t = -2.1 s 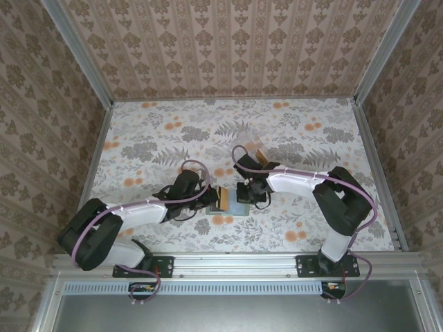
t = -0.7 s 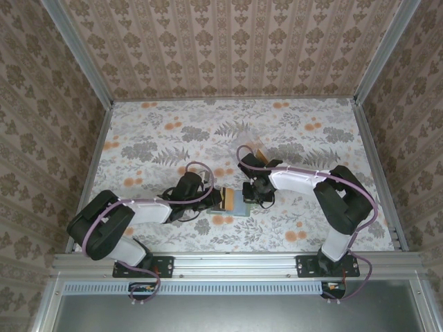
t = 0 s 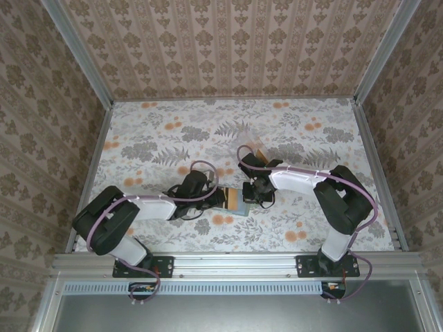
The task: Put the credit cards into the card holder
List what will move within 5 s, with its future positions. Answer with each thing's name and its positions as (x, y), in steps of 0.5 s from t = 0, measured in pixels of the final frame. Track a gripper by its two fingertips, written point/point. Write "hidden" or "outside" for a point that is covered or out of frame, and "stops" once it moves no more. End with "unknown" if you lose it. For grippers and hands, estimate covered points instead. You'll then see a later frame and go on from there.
robot's left gripper: (224, 198)/(225, 197) (222, 200)/(223, 200) (224, 199)/(224, 199) (222, 201)/(225, 200) (224, 200)/(232, 200) (227, 200)/(235, 200) (222, 197)/(233, 196) (210, 187)/(224, 185) (201, 185)/(217, 181) (192, 186)/(210, 180) (191, 187)/(209, 181)
robot's right gripper: (249, 202)/(251, 202) (249, 202)/(251, 202) (248, 202)/(250, 202) (247, 202)/(248, 202) (246, 202)/(248, 202) (246, 201)/(247, 201) (247, 199)/(250, 200) (253, 169)/(260, 169) (249, 168)/(256, 166) stops

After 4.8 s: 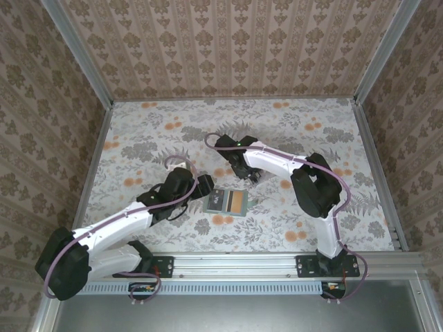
robot's left gripper: (191, 187)/(209, 181) (191, 187)/(208, 181) (191, 188)/(208, 182) (191, 188)/(208, 182) (191, 189)/(209, 183) (191, 191)/(208, 184) (196, 195)/(212, 190) (198, 197)/(213, 192) (199, 197)/(213, 192) (200, 197)/(212, 193) (204, 196)/(215, 193)
robot's right gripper: (250, 171)/(256, 167) (250, 171)/(256, 166) (252, 168)/(256, 165) (253, 165)/(255, 163) (251, 167)/(252, 167) (255, 164)/(255, 164) (255, 185)/(255, 185) (249, 193)/(249, 193) (249, 196)/(249, 196) (245, 195)/(245, 195) (244, 194)/(244, 194)

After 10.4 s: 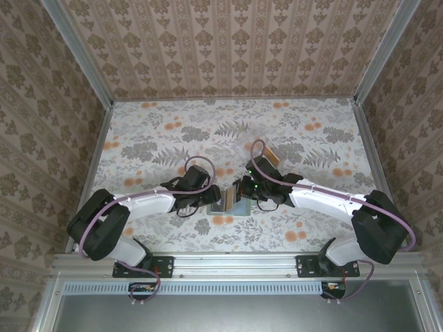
gold and black credit card: (230, 197) (226, 196) (222, 198) (220, 200) stops
robot's right gripper: (240, 190)/(240, 190) (235, 189)/(236, 189) (233, 190)/(233, 190) (235, 194)/(235, 194) (235, 197)/(236, 198) (236, 198)/(237, 199) (237, 200)/(238, 200) (235, 201)/(236, 201) (228, 199)/(229, 200) (223, 199)/(224, 199) (224, 198)/(229, 200)

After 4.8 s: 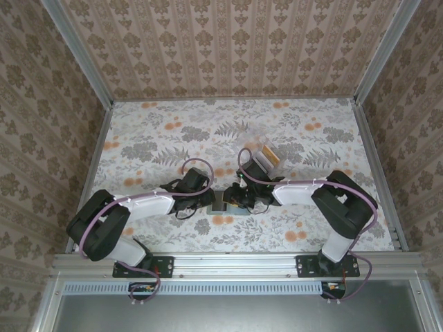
robot's left gripper: (205, 199)/(212, 197) (205, 199)/(212, 197) (203, 197)/(212, 194) (208, 184)/(222, 180) (214, 184)/(228, 181) stops
robot's right gripper: (223, 200)/(228, 202) (224, 199)/(227, 200) (233, 182)/(238, 183) (264, 161)/(272, 159) (264, 163)/(272, 159) (265, 164)/(272, 160) (266, 161)/(272, 157) (268, 159)/(270, 157) (268, 157)/(270, 156) (269, 157)/(271, 155) (272, 155)/(275, 154)

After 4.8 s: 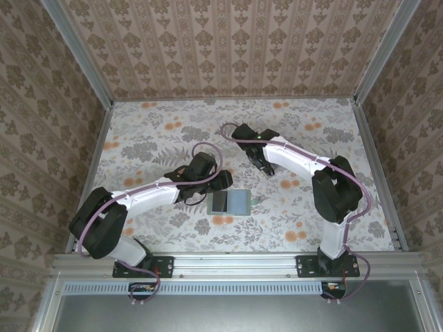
white credit card with black stripe: (260, 163) (262, 161) (261, 159) (260, 154) (256, 153) (244, 160) (237, 163) (232, 167) (226, 186) (225, 199) (227, 200)
robot's left gripper: (215, 184)/(229, 180) (215, 184)/(229, 180) (215, 184)/(229, 180) (215, 184)/(229, 180) (216, 181)/(229, 177) (219, 170)/(228, 162) (229, 164)/(232, 160) (229, 162)/(229, 162) (219, 186)/(219, 186) (221, 197)/(221, 197) (224, 196)/(224, 196)
robot's right gripper: (271, 156)/(273, 155) (272, 156)/(275, 154) (272, 154)/(274, 153) (270, 151)/(271, 151) (266, 151)/(266, 151) (246, 164)/(247, 165) (240, 164)/(241, 165) (240, 167)/(242, 169) (241, 195)/(244, 196) (251, 199)/(253, 200) (251, 202)/(253, 202)

